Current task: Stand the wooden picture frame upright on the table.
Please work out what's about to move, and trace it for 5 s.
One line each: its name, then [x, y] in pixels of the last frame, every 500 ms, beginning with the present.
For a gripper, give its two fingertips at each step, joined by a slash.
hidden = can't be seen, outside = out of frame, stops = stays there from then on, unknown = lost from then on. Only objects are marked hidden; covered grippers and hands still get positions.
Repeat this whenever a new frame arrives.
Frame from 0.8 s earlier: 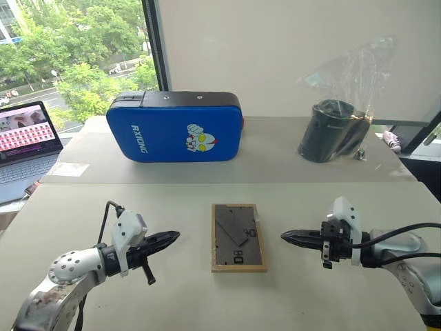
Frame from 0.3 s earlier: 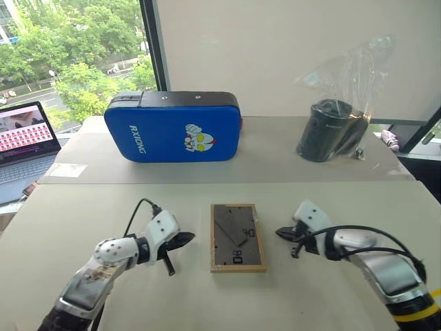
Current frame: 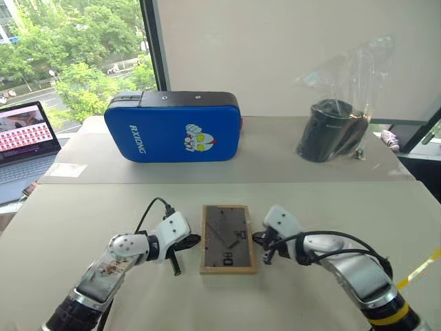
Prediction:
wooden picture frame: [227, 239] [217, 240] [210, 241] [211, 241] [210, 240] [207, 239] [204, 239] [203, 239] [204, 240] stops
left gripper: [201, 237]/[201, 239] [191, 230]/[191, 232] [185, 225]/[185, 227] [176, 227]/[177, 234] [165, 235]/[165, 255] [177, 239]/[176, 255] [189, 243]/[187, 255] [197, 246]/[195, 255] [199, 247]/[196, 257] stops
right gripper: [252, 238]/[252, 236] [241, 240]/[242, 238] [235, 242]/[236, 240] [240, 246]/[241, 244] [248, 248]/[249, 246] [248, 235]/[249, 233] [248, 222]/[249, 220] [224, 221]/[230, 212] [192, 238]/[205, 219] [203, 236]/[215, 221] [232, 224]/[238, 238]

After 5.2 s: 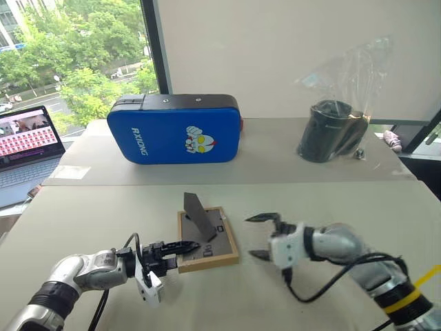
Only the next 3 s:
wooden picture frame: [206, 239] [205, 239] [206, 230] [220, 198] [240, 197] stops
left gripper: [201, 245]/[198, 256] [200, 244]/[197, 255] [192, 231]/[192, 247] [168, 200]/[180, 221] [175, 210]/[189, 233] [166, 215]/[182, 233] [150, 218]/[171, 228]
right gripper: [245, 220]/[248, 252] [227, 230]/[229, 248] [225, 226]/[226, 238] [237, 197]/[237, 205] [254, 200]/[258, 193] [266, 212]/[278, 202] [285, 217]/[305, 207]

